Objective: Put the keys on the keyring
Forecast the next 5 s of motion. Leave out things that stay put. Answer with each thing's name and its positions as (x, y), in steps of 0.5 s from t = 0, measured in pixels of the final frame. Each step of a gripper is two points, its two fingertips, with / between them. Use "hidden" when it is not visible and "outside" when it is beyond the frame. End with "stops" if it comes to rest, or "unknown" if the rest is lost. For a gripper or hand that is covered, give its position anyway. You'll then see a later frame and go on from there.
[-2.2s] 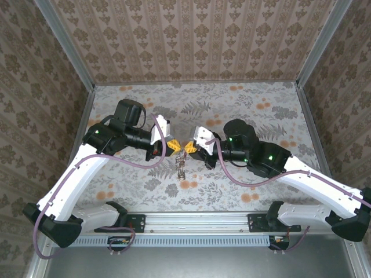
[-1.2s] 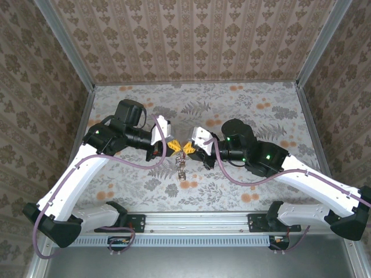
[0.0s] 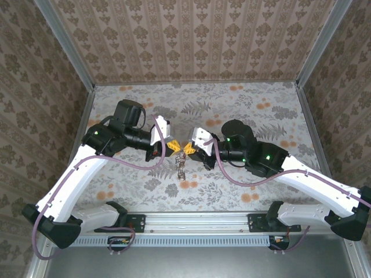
robot's right gripper: (185, 151)/(185, 150) (185, 150)/(185, 149) (185, 150)/(185, 149) (184, 149)/(184, 149) (183, 147)/(183, 147) (183, 145)/(183, 144) stops

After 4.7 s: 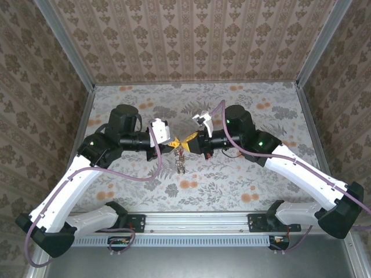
metal keyring holder with rings: (180, 158) (180, 158) (181, 158) (181, 158) (181, 164) (179, 166) (178, 165) stops
robot's left gripper: (179, 144)/(179, 144) (179, 145)/(179, 145) (179, 146)/(179, 146) (179, 146)/(179, 146) (179, 151)/(179, 151) (177, 151)/(177, 151) (176, 149)/(176, 149) stops
robot's right gripper: (183, 144)/(183, 144) (183, 144)/(183, 144) (183, 144)/(184, 144) (184, 144)/(184, 143) (187, 140)/(187, 140) (189, 153)/(190, 153) (184, 152)/(185, 151) (183, 147)/(183, 146) stops

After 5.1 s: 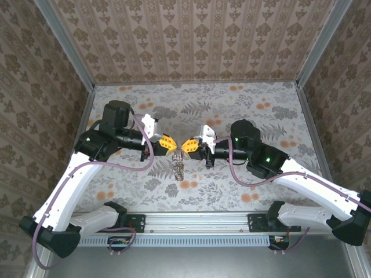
red-headed key: (182, 153) (180, 153) (179, 153) (179, 155) (179, 156) (179, 156) (177, 155) (178, 157) (180, 159) (180, 160) (182, 162)
robot's right gripper: (182, 149)/(182, 148) (180, 148)/(180, 147) (179, 149)/(179, 149) (179, 150)/(179, 150) (178, 152)/(178, 151) (178, 154)/(178, 151) (182, 157)/(183, 150) (186, 147)/(188, 140) (182, 152)/(183, 145) (179, 154)/(180, 146) (178, 152)/(178, 149)

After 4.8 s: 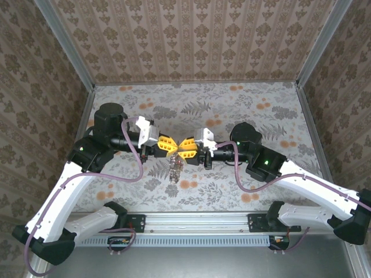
metal keyring holder with rings: (176, 164) (177, 164) (181, 163) (185, 162) (186, 163) (187, 162) (188, 163) (183, 159) (186, 162) stops
red-headed key: (179, 160) (186, 164) (187, 163) (189, 162) (186, 167) (186, 165) (190, 162) (186, 158) (188, 158) (189, 157) (190, 156)
robot's left gripper: (177, 148)/(177, 148) (178, 148)/(178, 148) (179, 142)/(179, 148) (181, 145)/(181, 151) (183, 146)/(183, 153) (184, 149)/(184, 149) (187, 149)/(187, 149) (183, 145)/(183, 145) (182, 146)/(182, 146) (187, 142)/(187, 148) (185, 144)/(185, 147)
robot's right gripper: (178, 154)/(179, 148) (178, 151)/(178, 151) (187, 150)/(187, 149) (189, 151)/(189, 150) (187, 150)/(187, 149) (188, 149)/(188, 149) (188, 152)/(189, 147) (186, 150)/(187, 145) (185, 148)/(185, 147) (189, 145)/(189, 144) (191, 147)/(191, 147)

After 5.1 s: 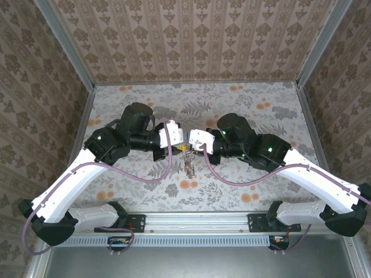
red-headed key: (191, 156) (192, 154) (188, 149) (188, 148) (188, 149) (188, 149) (188, 150) (187, 150) (191, 151) stops
robot's right gripper: (191, 147)/(192, 147) (192, 148)/(193, 147) (192, 150)/(192, 146) (191, 151)/(191, 150) (186, 149)/(186, 148) (194, 150)/(196, 140) (190, 148)/(191, 140) (187, 146)/(188, 145) (189, 141)/(189, 140) (190, 144)/(190, 143) (191, 145)/(192, 142)

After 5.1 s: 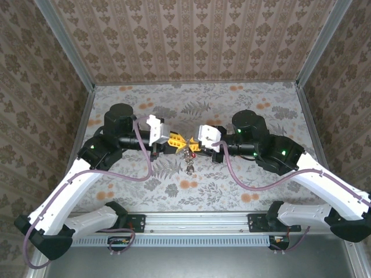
robot's left gripper: (186, 145)/(186, 145) (186, 147)/(186, 147) (188, 144)/(188, 147) (189, 146)/(189, 146) (189, 146)/(189, 146) (189, 144)/(189, 144) (192, 143)/(192, 145) (192, 146)/(192, 150) (189, 149)/(189, 149) (189, 149)/(189, 149) (193, 140)/(193, 145)

